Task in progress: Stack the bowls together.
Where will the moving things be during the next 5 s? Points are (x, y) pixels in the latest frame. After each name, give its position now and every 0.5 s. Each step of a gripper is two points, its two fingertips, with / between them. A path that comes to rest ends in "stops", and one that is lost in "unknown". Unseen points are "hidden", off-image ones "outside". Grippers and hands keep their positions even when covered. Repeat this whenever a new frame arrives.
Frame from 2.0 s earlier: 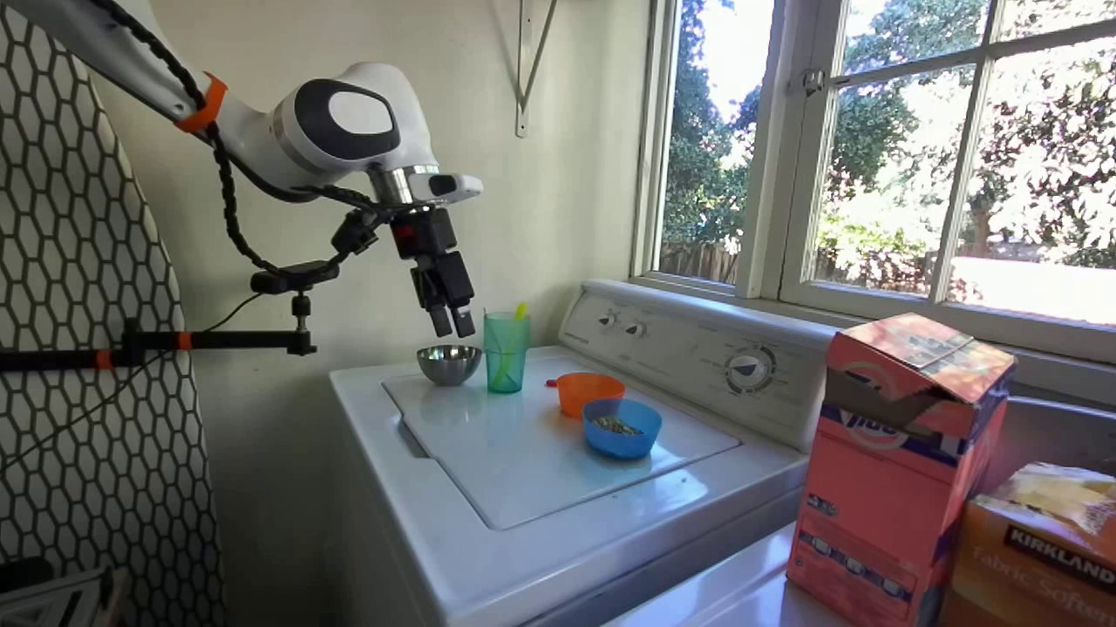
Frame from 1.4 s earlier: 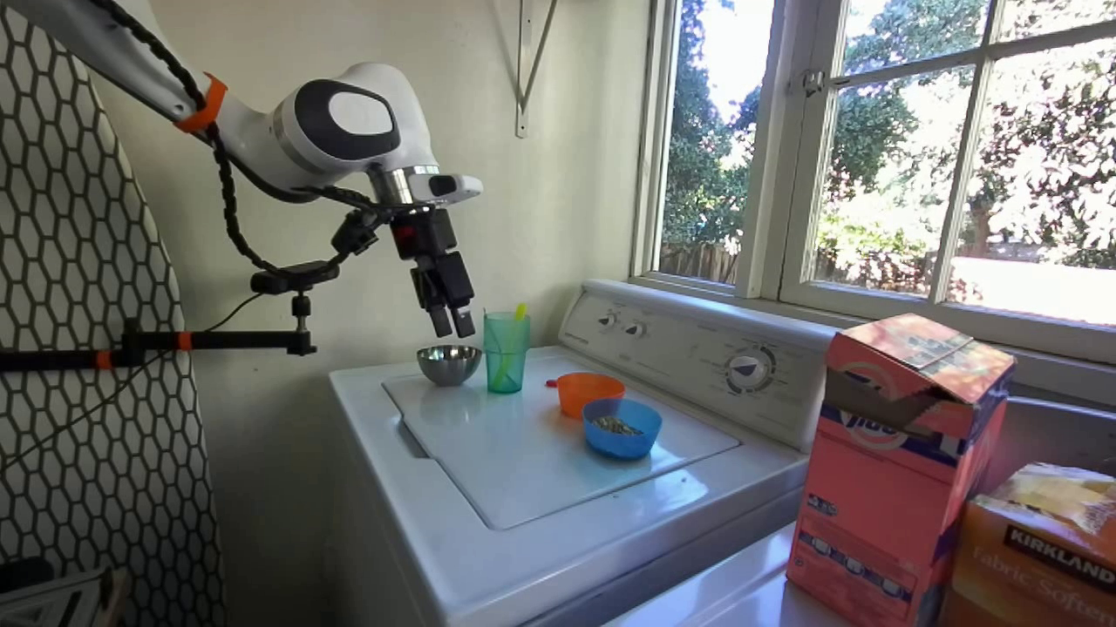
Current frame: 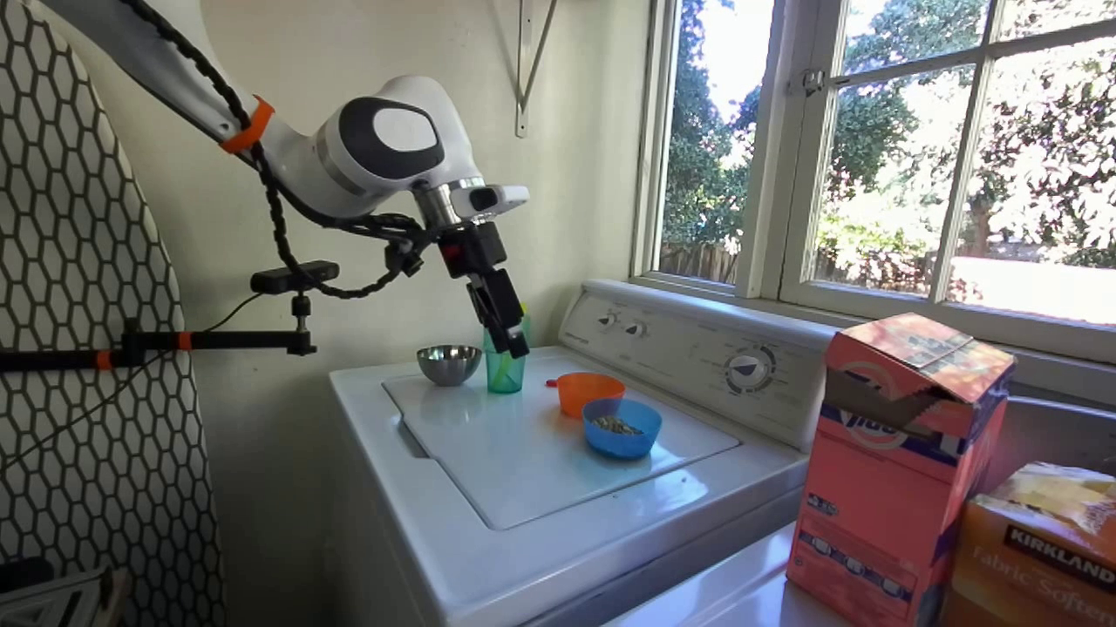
orange plastic bowl: (591, 395) (591, 395) (591, 395) (591, 395) (591, 395) (591, 395) (591, 395) (591, 395) (592, 396) (601, 395) (612, 361)
gripper: (522, 354)/(505, 351) (579, 388)/(566, 379) (593, 393)/(578, 382) (597, 380)/(573, 369) (591, 381)/(557, 370) (578, 362)/(535, 353) (597, 384)/(549, 382) (589, 393)/(543, 394) (575, 399)/(557, 400) (571, 396)/(570, 396) (585, 363)/(583, 363)

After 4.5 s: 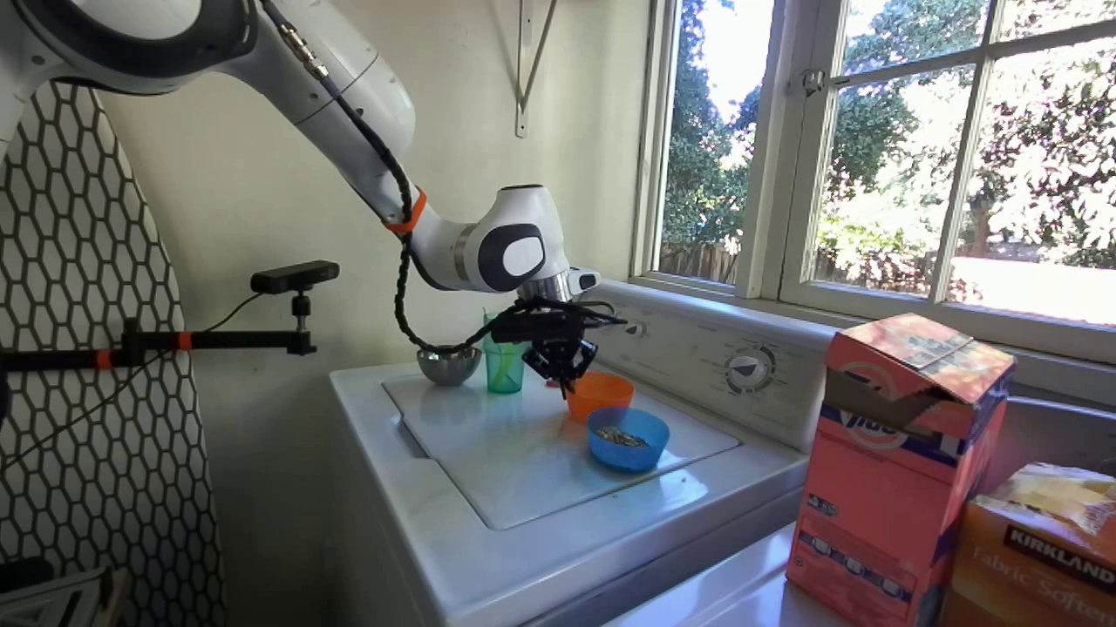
orange plastic bowl: (600, 397) (611, 363) (611, 350) (597, 387) (617, 420) (621, 395) (626, 402) (630, 410) (628, 425) stops
gripper: (571, 397)/(569, 397) (584, 366)/(582, 366) (589, 350)/(587, 350) (575, 382)/(574, 382) (598, 410)/(596, 409) (600, 387)/(599, 386) (606, 396)/(604, 396) (609, 402)/(608, 402) (616, 406)/(600, 402) (597, 367)/(558, 362) (556, 337)/(513, 334)

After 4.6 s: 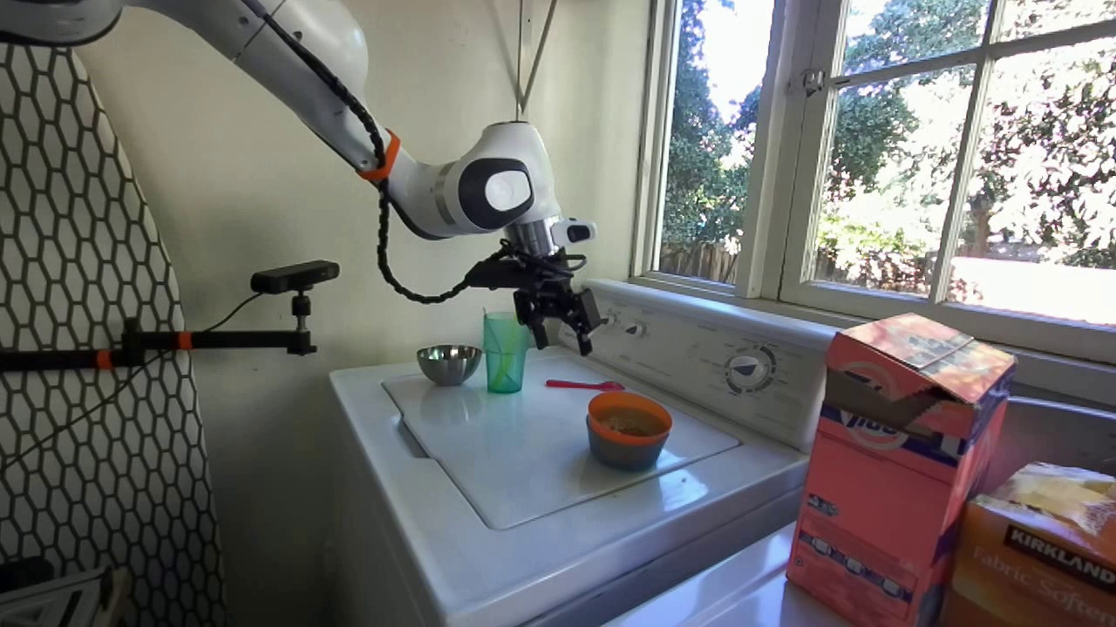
steel bowl: (448, 364) (448, 364) (448, 364) (448, 364) (448, 364) (448, 364) (448, 364) (448, 364) (438, 361) (422, 353) (398, 334)
gripper: (587, 353)/(546, 349) (547, 336)/(503, 332) (504, 336)/(469, 321) (479, 345)/(455, 325) (464, 358)/(443, 338) (467, 369)/(446, 355) (469, 363)/(447, 352) (463, 378)/(451, 371) (459, 373)/(457, 371) (440, 357)/(439, 357) (406, 338)/(406, 337)

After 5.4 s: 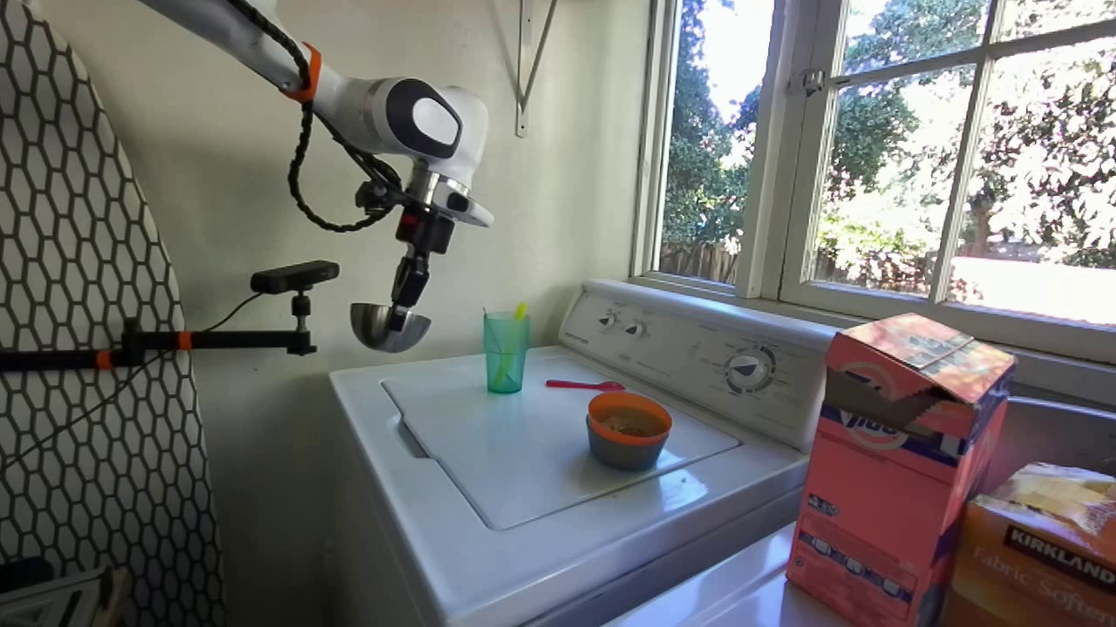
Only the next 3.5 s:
steel bowl: (389, 326) (444, 344) (527, 354) (579, 355) (626, 378) (627, 410) (623, 418) (623, 418)
gripper: (396, 331)/(396, 330) (443, 352)/(443, 351) (520, 363)/(521, 362) (558, 363)/(559, 363) (601, 391)/(602, 390) (602, 420)/(604, 419) (590, 391)/(607, 379) (540, 324)/(563, 303)

